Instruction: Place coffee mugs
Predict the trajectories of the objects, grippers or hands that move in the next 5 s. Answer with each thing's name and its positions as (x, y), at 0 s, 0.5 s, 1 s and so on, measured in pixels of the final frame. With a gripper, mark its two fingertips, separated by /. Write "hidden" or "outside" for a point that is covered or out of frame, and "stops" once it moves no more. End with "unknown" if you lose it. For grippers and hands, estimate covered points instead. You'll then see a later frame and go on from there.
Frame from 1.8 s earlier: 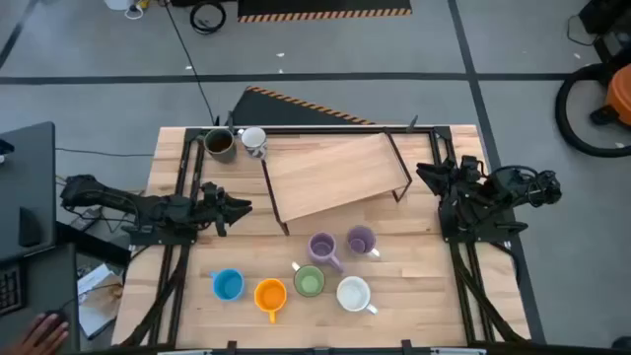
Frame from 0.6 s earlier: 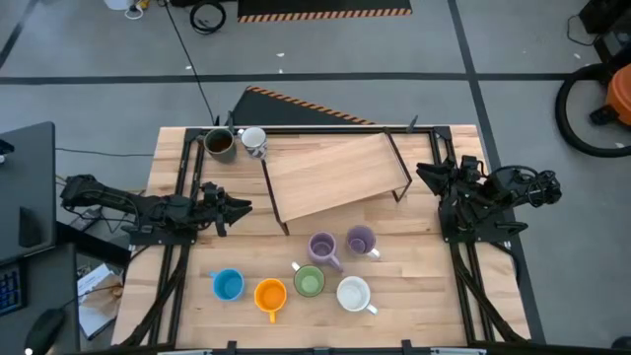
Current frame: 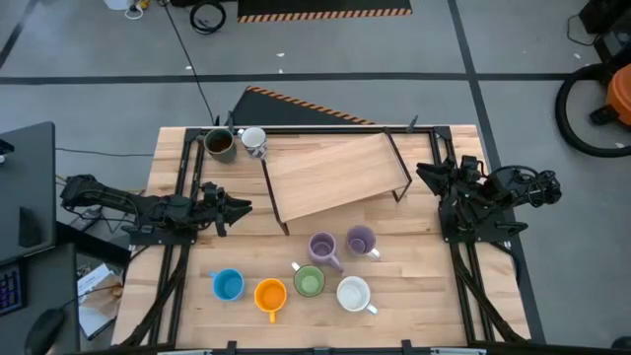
robot's left gripper: (252, 203)/(252, 208) (252, 203)/(252, 208) (252, 203)/(252, 208) (252, 203)/(252, 208) (250, 198)/(249, 201) (241, 193)/(236, 193) (239, 186)/(235, 189) (235, 167)/(235, 168) (241, 175)/(241, 177) (243, 187)/(242, 190) (227, 180)/(228, 185)
robot's right gripper: (416, 170)/(416, 164) (416, 170)/(416, 164) (416, 170)/(416, 164) (418, 167)/(418, 162) (438, 149)/(436, 145) (441, 142)/(439, 139) (425, 141)/(426, 138) (383, 183)/(385, 175) (361, 218)/(363, 209) (350, 239)/(355, 231) (345, 247)/(352, 241)

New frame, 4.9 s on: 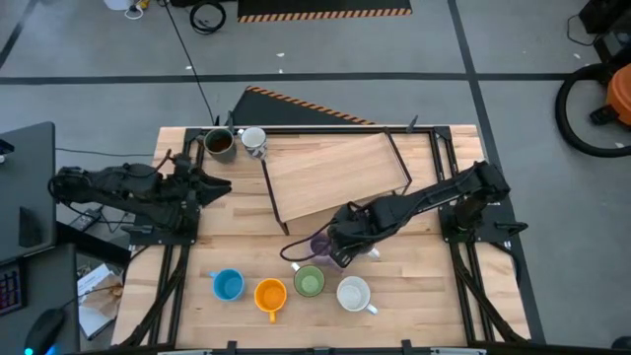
robot's right gripper: (346, 246)/(352, 240) (345, 248)/(353, 241) (344, 250)/(353, 242) (359, 254)/(360, 250) (365, 255)/(364, 252) (365, 261)/(365, 248) (345, 257)/(355, 246) (343, 245)/(352, 238) (344, 243)/(353, 237) (351, 239)/(355, 236) (363, 248)/(363, 245)

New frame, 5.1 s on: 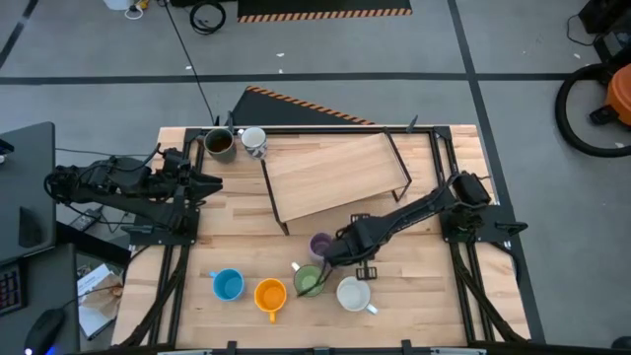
robot's right gripper: (363, 251)/(363, 248) (369, 253)/(368, 251) (385, 243)/(384, 241) (380, 207)/(379, 205) (380, 166)/(380, 164) (379, 149)/(378, 147) (381, 150)/(380, 147) (382, 149)/(381, 141) (381, 150)/(382, 142) (377, 150)/(379, 144) (376, 153)/(379, 142)

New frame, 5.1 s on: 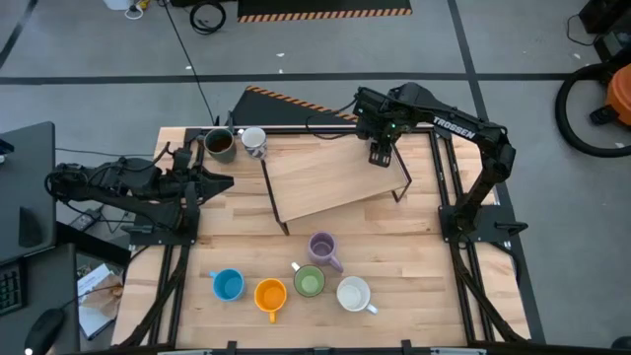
lavender ribbed mug: (323, 249) (323, 249) (323, 249) (323, 249) hidden hidden hidden (327, 252) (340, 249) (364, 240) (383, 222)
robot's left gripper: (235, 179)/(235, 183) (235, 178)/(235, 181) (235, 180)/(235, 184) (234, 185)/(232, 189) (225, 181)/(220, 186) stops
robot's right gripper: (376, 152)/(380, 140) (370, 142)/(375, 127) (352, 178)/(357, 162) (335, 234)/(336, 218) (324, 265)/(323, 249) (321, 264)/(320, 249) (323, 265)/(322, 251) (329, 262)/(329, 257) (342, 257)/(342, 254) (363, 250)/(363, 247) (375, 222)/(376, 218)

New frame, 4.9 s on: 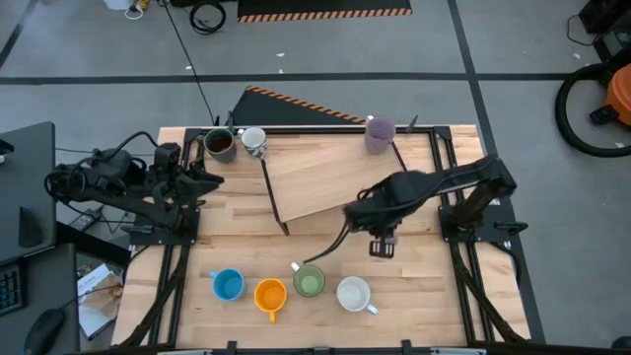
lavender ribbed mug: (383, 222) hidden hidden hidden hidden hidden hidden hidden hidden (391, 166) (391, 166)
robot's left gripper: (225, 180)/(220, 185) (226, 180)/(221, 184) (226, 180)/(221, 185) (227, 179)/(222, 184) (227, 179)/(222, 184) (227, 179)/(222, 184) (227, 179)/(222, 184) (227, 179)/(222, 184) (227, 180)/(223, 185) (228, 180)/(223, 185) (237, 185)/(233, 190)
robot's right gripper: (376, 230)/(377, 227) (376, 196)/(376, 192) (395, 187)/(395, 184) (391, 183)/(391, 180) (388, 183)/(388, 180) (389, 184)/(390, 175) (389, 181)/(390, 168) (388, 178)/(390, 161) stops

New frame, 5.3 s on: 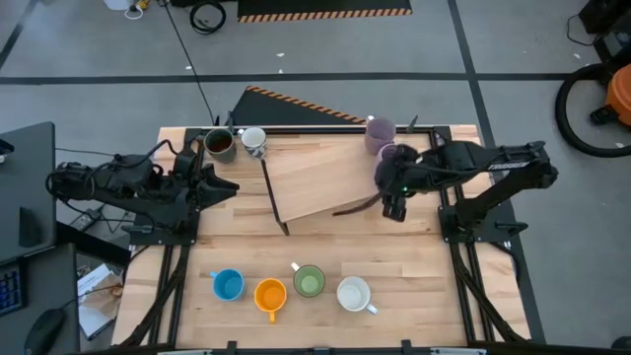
plain white mug: (355, 295) (355, 295) (355, 295) (355, 295) (353, 294) hidden hidden hidden hidden (361, 183) (363, 187)
robot's left gripper: (240, 187)/(236, 192) (239, 187)/(236, 192) (239, 190)/(235, 195) (236, 199)/(231, 204) (235, 198)/(230, 204) (235, 198)/(230, 204) (235, 198)/(230, 204) (236, 196)/(231, 202) stops
robot's right gripper: (377, 196)/(382, 176) (362, 252)/(364, 232) (349, 298)/(350, 277) (353, 329)/(352, 308) (359, 318)/(358, 300) (362, 312)/(362, 305) (369, 279)/(370, 276) (368, 223)/(369, 220) (356, 194)/(356, 191) (356, 187)/(357, 185) (360, 190)/(361, 187)

